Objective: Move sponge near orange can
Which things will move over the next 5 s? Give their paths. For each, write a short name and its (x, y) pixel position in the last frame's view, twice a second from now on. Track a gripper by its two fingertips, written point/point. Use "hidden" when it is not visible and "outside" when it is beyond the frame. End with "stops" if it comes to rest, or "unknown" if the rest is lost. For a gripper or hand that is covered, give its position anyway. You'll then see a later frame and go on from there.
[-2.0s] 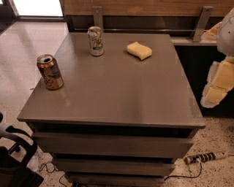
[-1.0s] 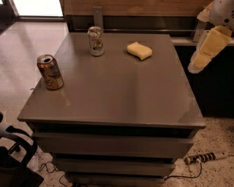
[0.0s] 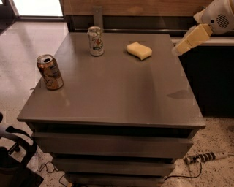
robot gripper: (174, 53)/(195, 17) (164, 53)/(187, 21) (156, 51)/(179, 22) (152, 53)/(175, 27) (147, 55)/(170, 33) (143, 58)/(166, 37) (137, 61)/(160, 41) (133, 61)/(153, 45) (132, 60)/(148, 46) (133, 57)/(144, 47) (133, 56)/(142, 47)

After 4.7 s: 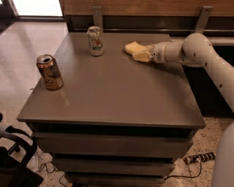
yellow sponge: (137, 50) (137, 50) (137, 50) (137, 50) (137, 50) (137, 50) (137, 50) (137, 50) (137, 48) (138, 44) (139, 41)
robot gripper: (133, 56)/(142, 47) (133, 56)/(142, 47) (134, 56)/(142, 47) (134, 56)/(142, 47) (134, 56)/(142, 47) (134, 56)/(142, 47) (134, 56)/(142, 47) (134, 56)/(142, 47) (134, 54)/(142, 45) (135, 51)/(143, 41) (137, 47)/(145, 37)

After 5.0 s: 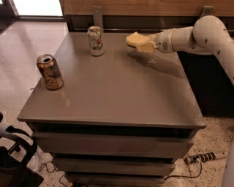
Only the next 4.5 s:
yellow sponge: (139, 41) (136, 43) (133, 45) (124, 53) (112, 66) (100, 76) (89, 82) (81, 86) (79, 87) (78, 89)
robot gripper: (137, 47)/(145, 37) (135, 49)/(142, 39) (132, 52)/(140, 40) (122, 60)/(131, 48) (111, 74)/(119, 59) (100, 85)/(106, 69) (91, 91)/(94, 74) (83, 94)/(85, 77) (82, 96)/(83, 77) (81, 98)/(82, 79)

